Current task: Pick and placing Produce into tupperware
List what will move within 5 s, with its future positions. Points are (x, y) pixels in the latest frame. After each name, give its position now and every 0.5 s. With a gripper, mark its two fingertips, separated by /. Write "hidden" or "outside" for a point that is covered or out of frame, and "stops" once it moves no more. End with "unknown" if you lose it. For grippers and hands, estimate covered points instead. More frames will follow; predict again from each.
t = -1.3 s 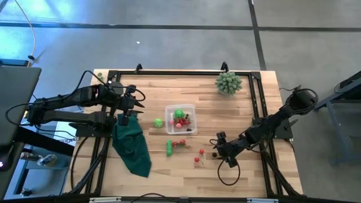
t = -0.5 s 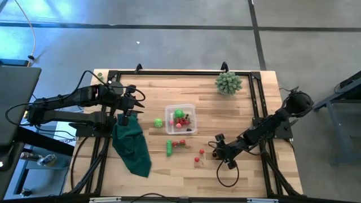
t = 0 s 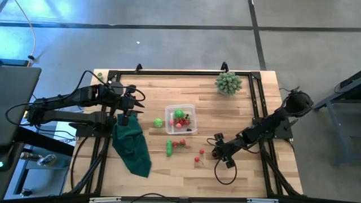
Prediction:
dark berry: (214, 155) (211, 154) (208, 153) (201, 147) (187, 124) hidden hidden hidden hidden (183, 129) (183, 129)
robot's right gripper: (215, 159)/(212, 153) (214, 158)/(212, 153) (214, 157)/(212, 154) (198, 150)/(197, 146) (180, 127)/(180, 123) (180, 130)/(181, 126) (182, 129)/(183, 125) (181, 129)/(182, 124) (178, 124)/(179, 119) (193, 126)/(195, 122) (202, 147)/(205, 145)

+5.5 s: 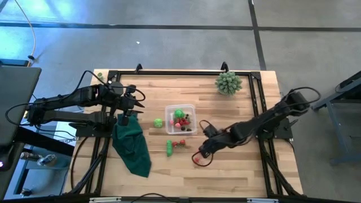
robot's right gripper: (202, 146)/(205, 144) (200, 152)/(204, 150) (198, 152)/(204, 150) (198, 152)/(206, 150) (199, 152)/(206, 150) (202, 151)/(206, 150) (203, 151)/(206, 150) (193, 141)/(196, 139) (180, 117)/(183, 115) (182, 122)/(184, 120) (181, 123)/(184, 121)

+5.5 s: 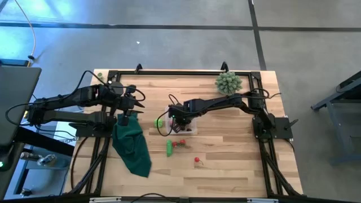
robot's right gripper: (180, 124)/(183, 121) (179, 123)/(183, 119) (181, 128)/(184, 123) (192, 165)/(193, 158) (196, 166)/(198, 160) (194, 164)/(197, 154) (192, 162)/(194, 153) (194, 164)/(196, 155) stops

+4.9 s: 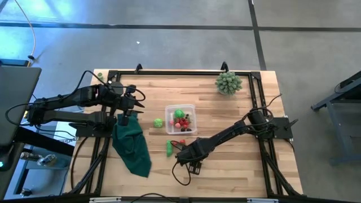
robot's right gripper: (196, 163)/(198, 155) (196, 161)/(198, 157) (197, 163)/(199, 159) (197, 162)/(199, 158) (198, 163)/(200, 159) (197, 161)/(199, 158) (184, 141)/(186, 138) (180, 113)/(182, 110) (185, 120)/(187, 117) stops

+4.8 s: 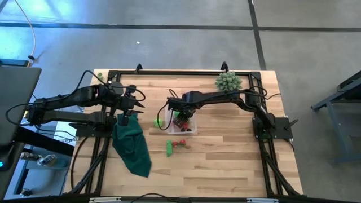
robot's right gripper: (183, 119)/(186, 116) (182, 120)/(185, 117) (186, 113)/(188, 109) (209, 121)/(211, 116) (197, 144)/(197, 138) (194, 123)/(192, 117) (227, 103)/(226, 97) (230, 114)/(229, 109) (228, 120)/(228, 115) (228, 115)/(229, 110) (228, 115)/(229, 110)

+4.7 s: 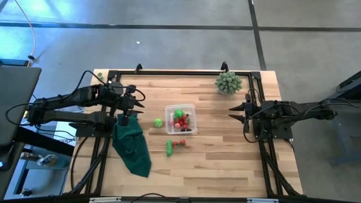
robot's left gripper: (144, 108)/(143, 112) (144, 106)/(144, 110) (145, 103)/(145, 107) (147, 97)/(146, 102) (157, 111)/(156, 115) (159, 123)/(159, 127) (155, 120)/(155, 124) (157, 122)/(157, 126) (157, 120)/(157, 127) (156, 116)/(157, 127) (159, 119)/(160, 129)

